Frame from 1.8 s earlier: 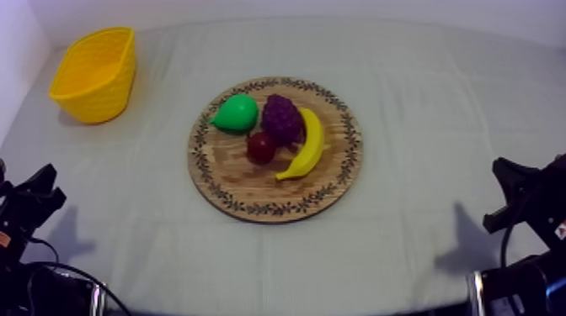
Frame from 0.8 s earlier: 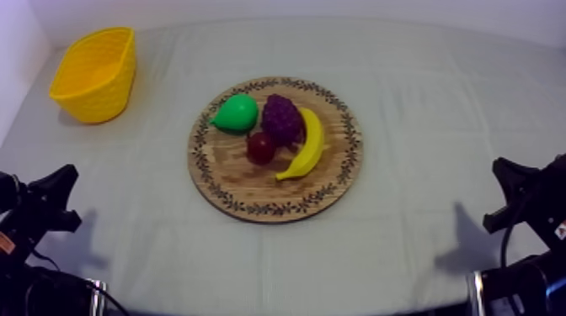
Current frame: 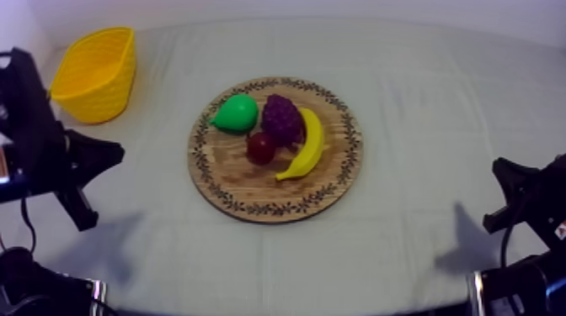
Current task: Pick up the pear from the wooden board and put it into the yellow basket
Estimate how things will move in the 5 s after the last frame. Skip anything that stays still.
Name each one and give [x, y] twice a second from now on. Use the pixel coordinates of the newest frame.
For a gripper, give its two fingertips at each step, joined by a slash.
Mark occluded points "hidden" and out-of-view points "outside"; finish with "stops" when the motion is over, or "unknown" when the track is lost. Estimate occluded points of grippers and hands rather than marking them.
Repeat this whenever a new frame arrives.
green toy pear: [236, 115] [236, 115] [236, 115] [236, 115] [236, 115] [236, 115] [236, 114] [235, 111] [234, 110] [235, 92] [225, 49]
robot's left gripper: [125, 155]/[125, 155] [165, 112]/[165, 112] [199, 84]/[199, 84] [225, 75]/[227, 77] [212, 65]/[230, 98] [210, 71]/[233, 115] [216, 85]/[239, 125] [224, 94]/[245, 130] [227, 105]/[244, 129] [230, 93]/[247, 118] [218, 49]/[238, 77]

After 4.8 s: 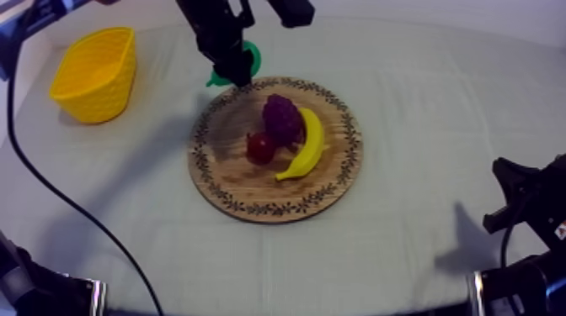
green toy pear: [237, 64] [208, 26] [135, 17] [77, 19] [63, 38] [80, 59] [94, 74] [103, 86] [96, 91] [90, 93] [96, 91]
robot's left gripper: [225, 65]/[244, 92] [193, 30]/[217, 56] [122, 17]/[151, 29] [62, 25]/[93, 22] [47, 45]/[75, 39] [71, 70]/[97, 66] [80, 85]/[114, 79] [69, 73]/[108, 67] [50, 53]/[92, 45] [37, 44]/[77, 36] [29, 47]/[57, 44]

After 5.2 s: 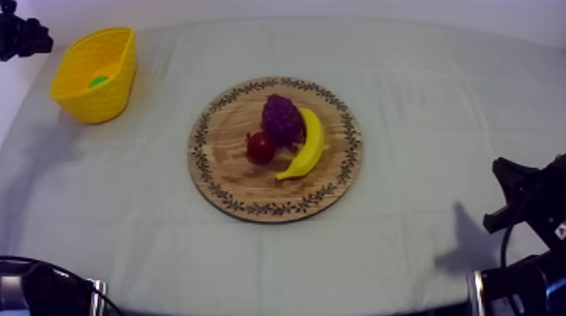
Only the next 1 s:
robot's left gripper: [25, 53]/[50, 52] [15, 86]/[32, 88] [15, 121]/[25, 123]

